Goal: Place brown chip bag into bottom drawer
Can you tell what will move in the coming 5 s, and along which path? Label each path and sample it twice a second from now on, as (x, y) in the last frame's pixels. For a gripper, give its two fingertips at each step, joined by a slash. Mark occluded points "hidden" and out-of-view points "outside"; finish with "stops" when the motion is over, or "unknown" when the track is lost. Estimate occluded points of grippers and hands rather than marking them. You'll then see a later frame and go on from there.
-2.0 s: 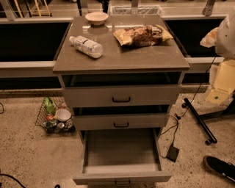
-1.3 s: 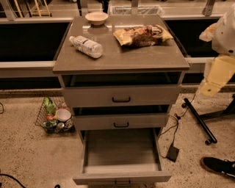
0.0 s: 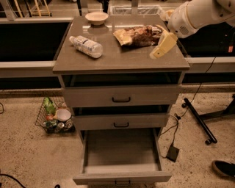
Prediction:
robot gripper: (152, 57)/(161, 16) (150, 53)/(160, 14) (148, 49)/(160, 12) (146, 48)/(160, 14) (143, 46)/(159, 14) (140, 45)/(157, 13) (138, 44)/(155, 14) (136, 45)/(152, 17) (134, 46)/(149, 20) (132, 45)/(144, 25) (134, 40)/(140, 27)

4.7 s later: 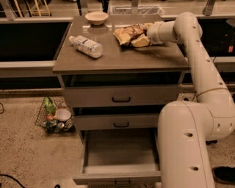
brown chip bag: (140, 35) (139, 33) (144, 29) (150, 28) (148, 33) (147, 33) (146, 40) (143, 49) (141, 54) (137, 65) (127, 87)
robot gripper: (132, 44)/(141, 27) (134, 39)/(140, 27) (143, 32)/(147, 22) (150, 28)/(153, 19) (149, 33)/(151, 23) (149, 33)/(152, 23) (150, 41)/(152, 30) (149, 51)/(150, 38) (147, 56)/(148, 43) (143, 67)/(143, 55) (134, 91)/(134, 78)

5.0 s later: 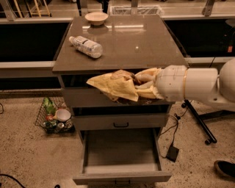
brown chip bag: (127, 87) (125, 95) (123, 102) (120, 121) (115, 134) (116, 135) (118, 136) (120, 139) (122, 143) (124, 147) (125, 150)
robot gripper: (134, 91)/(134, 78) (132, 98)/(132, 86) (130, 105)/(130, 93) (124, 121)/(125, 112) (118, 135)/(119, 127) (118, 134)/(119, 127) (120, 135)/(121, 129) (121, 137)/(123, 131) (124, 140)/(125, 136) (125, 144)/(127, 140) (126, 147)/(128, 142)

